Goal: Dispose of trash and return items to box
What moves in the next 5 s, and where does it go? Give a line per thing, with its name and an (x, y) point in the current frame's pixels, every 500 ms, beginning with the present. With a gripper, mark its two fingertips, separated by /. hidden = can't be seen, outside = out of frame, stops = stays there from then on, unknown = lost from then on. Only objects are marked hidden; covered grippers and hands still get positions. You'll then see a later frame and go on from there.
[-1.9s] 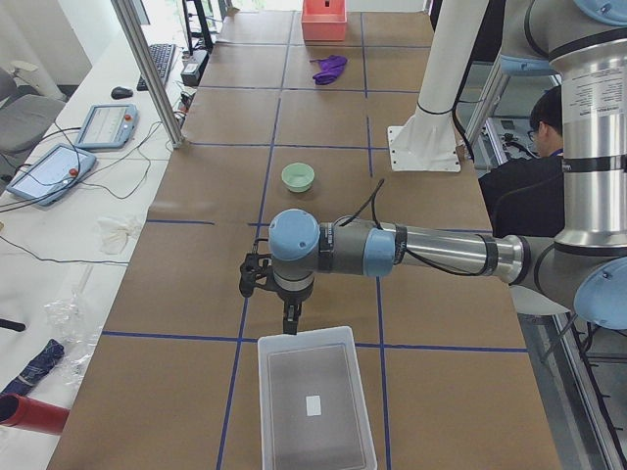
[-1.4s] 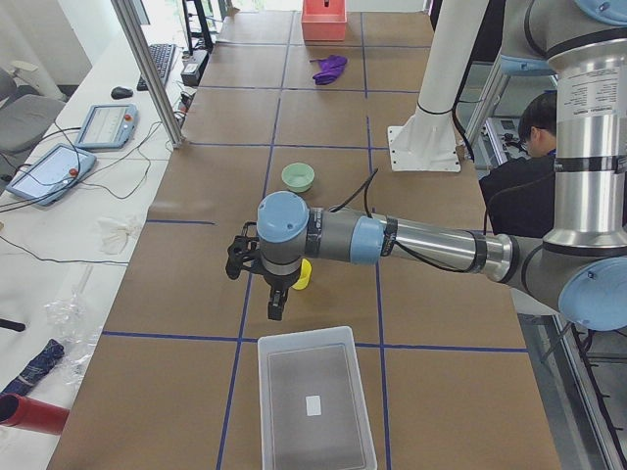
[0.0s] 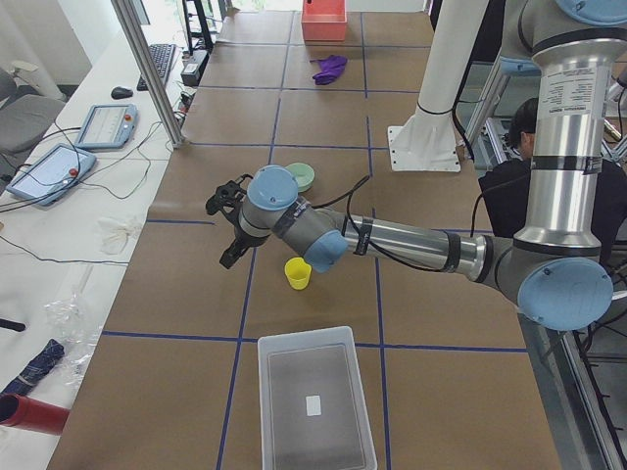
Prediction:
yellow cup: (298, 273) (298, 273) (298, 273) (298, 273) (298, 273) (290, 282) (282, 292) (279, 305) (293, 325) (307, 345) (318, 360)
robot's left gripper: (230, 262)/(253, 238) (253, 254)/(275, 232) (268, 275)/(282, 252) (285, 285)/(294, 266) (294, 281)/(296, 277) (299, 273)/(300, 273) (285, 280)/(286, 280) (262, 311)/(263, 310) (280, 354)/(281, 353) (300, 364)/(301, 364) (316, 359)/(318, 358)

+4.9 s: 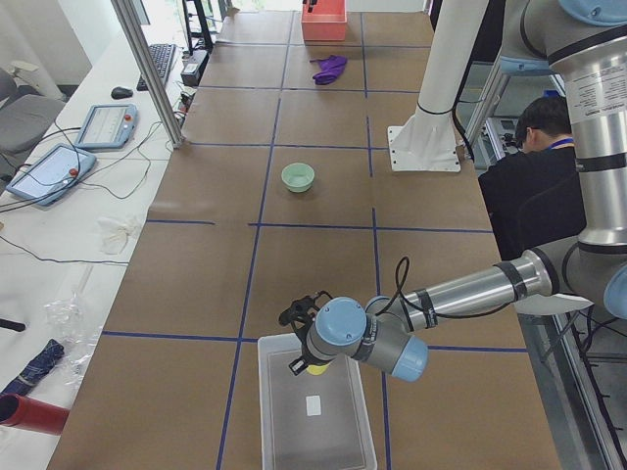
purple cloth: (330, 69) (330, 69) (330, 69) (330, 69) (330, 69) (330, 70) (327, 65) (322, 49) (317, 33) (314, 20) (312, 9)
robot's left gripper: (314, 360)/(314, 359) (309, 358)/(324, 346) (266, 329)/(294, 309) (246, 307)/(275, 289) (245, 302)/(274, 283) (245, 301)/(274, 283) (245, 301)/(273, 282) (244, 300)/(273, 282) (243, 299)/(272, 281) (243, 297)/(272, 279) (242, 293)/(270, 274)
robot's right gripper: (309, 14)/(304, 6) (309, 15)/(303, 7) (307, 26)/(301, 19) (316, 56)/(309, 48) (331, 70)/(323, 61) (336, 74)/(328, 66) (334, 74)/(331, 71) (330, 64)/(329, 63) (322, 29)/(322, 29) outside outside

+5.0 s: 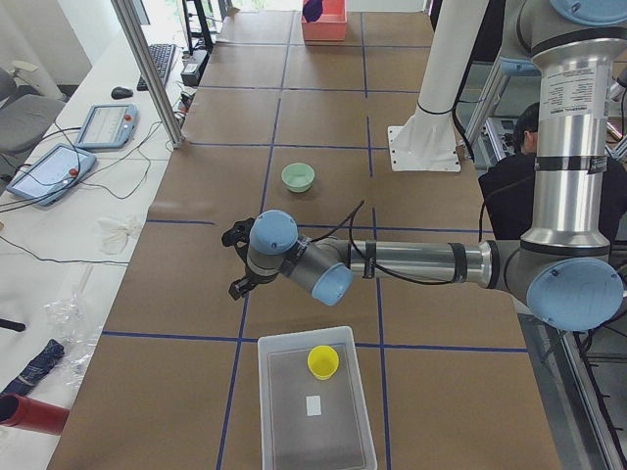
light green bowl: (298, 177) (298, 177) (298, 177) (298, 177) (298, 177) (298, 176) (299, 174) (290, 199) (283, 238) (298, 309) (312, 379)
purple cloth: (312, 9) (318, 12) (323, 16) stops
robot's left gripper: (242, 293)/(270, 274) (242, 272)/(267, 250) (263, 220)/(274, 198) (286, 193)/(290, 175) (300, 193)/(300, 179) (301, 195)/(300, 185) (301, 185)/(301, 184) (287, 187)/(287, 186) (268, 249)/(268, 248) (263, 346)/(264, 345) (292, 404)/(292, 404)
robot's right gripper: outside outside (319, 1)/outside (316, 5)/outside stops

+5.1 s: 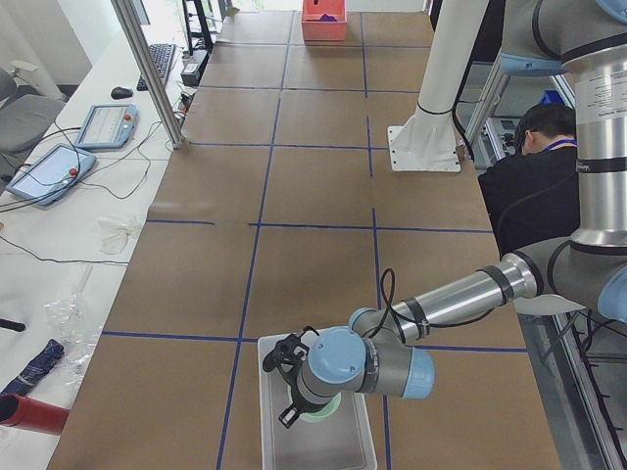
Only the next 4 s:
light green bowl: (315, 399) (315, 416) (315, 433) stops
robot's left gripper: (297, 412)/(298, 412) (308, 428)/(309, 427) (298, 428)/(311, 412) (262, 377)/(283, 344) (252, 298)/(269, 268) (278, 329)/(287, 295) (285, 336)/(293, 302) stops
robot's right gripper: (315, 6)/outside (315, 6)/outside (315, 7)/outside (313, 6)/outside (310, 6)/outside (313, 13)/(311, 6) (316, 16)/(314, 8) (323, 18)/(321, 11) (323, 18)/(321, 11)

